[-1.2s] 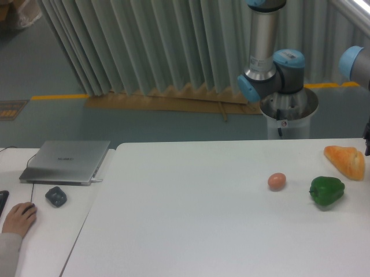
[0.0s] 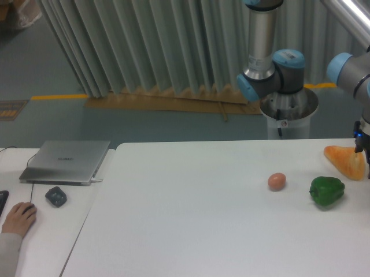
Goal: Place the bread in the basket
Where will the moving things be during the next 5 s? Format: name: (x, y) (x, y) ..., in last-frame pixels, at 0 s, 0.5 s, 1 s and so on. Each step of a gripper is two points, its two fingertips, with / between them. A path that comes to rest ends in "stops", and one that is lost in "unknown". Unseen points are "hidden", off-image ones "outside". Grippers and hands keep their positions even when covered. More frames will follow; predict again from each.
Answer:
orange triangular bread: (347, 161) (347, 161) (347, 161) (347, 161) (347, 161) (347, 161) (346, 159) (344, 158) (346, 159) (348, 159) (348, 152)
gripper: outside/(359, 152) (364, 171)/(354, 146) (358, 174)/(350, 148) (361, 176)/(353, 150) (363, 175)/(356, 149) (358, 177)/(357, 151) (356, 177)/(357, 151) (360, 172)/(359, 159) (364, 167)/(363, 163) (369, 166)/(369, 162) (367, 156)/(366, 152)

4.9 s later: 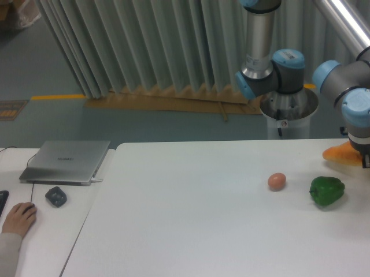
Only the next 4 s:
orange triangular bread: (347, 154) (348, 144) (362, 146) hidden hidden hidden hidden hidden hidden
gripper: (369, 158)/(369, 154) (369, 148)/(368, 144) outside outside outside outside outside outside outside

